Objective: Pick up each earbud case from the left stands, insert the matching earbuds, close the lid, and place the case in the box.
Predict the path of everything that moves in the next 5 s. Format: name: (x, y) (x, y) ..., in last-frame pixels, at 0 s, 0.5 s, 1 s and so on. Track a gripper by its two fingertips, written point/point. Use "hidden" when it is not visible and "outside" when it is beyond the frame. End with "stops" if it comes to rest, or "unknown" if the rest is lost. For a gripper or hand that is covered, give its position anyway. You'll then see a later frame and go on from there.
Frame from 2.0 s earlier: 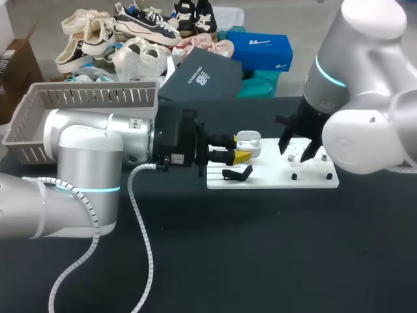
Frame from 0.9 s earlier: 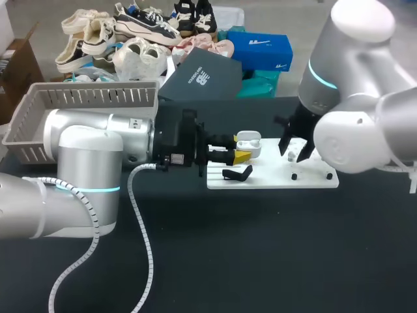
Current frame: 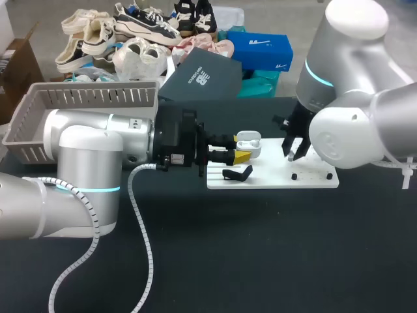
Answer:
white earbud: (293, 151) (296, 140) (298, 120) (277, 125) (266, 129) (256, 133) (247, 137) (246, 139) stops
robot's right gripper: (289, 156)/(295, 158) (296, 140)/(301, 143) (297, 120)/(303, 123) (277, 125)/(283, 127) (251, 132)/(258, 133) (246, 134)/(253, 134) (245, 135)/(252, 136) (243, 137)/(249, 137) stops

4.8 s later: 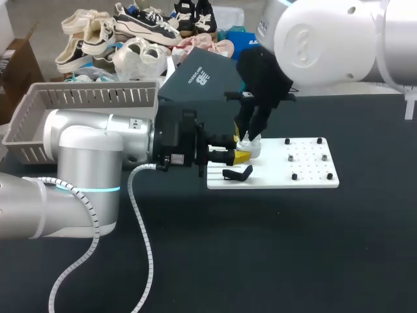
white earbud case: (248, 145) (248, 145) (249, 145) (249, 145) (249, 145) (249, 145) (249, 145) (249, 147) (232, 137) (183, 122) (133, 110)
robot's left gripper: (249, 147)/(250, 155) (249, 147)/(250, 155) (249, 147)/(250, 156) (249, 147)/(250, 156) (249, 147)/(250, 156) (249, 147)/(250, 156) (249, 147)/(250, 156) (249, 147)/(250, 156) (235, 137)/(237, 145) (181, 120)/(184, 128) (126, 111)/(133, 116)
robot's right gripper: (243, 138)/(249, 138) (243, 140)/(249, 140) (242, 141)/(249, 141) (239, 142)/(253, 141) (239, 119)/(263, 122) (251, 115)/(291, 125) (256, 127)/(296, 135) (257, 133)/(298, 140) (273, 123)/(311, 134) (299, 132)/(335, 147) (299, 132)/(335, 147)

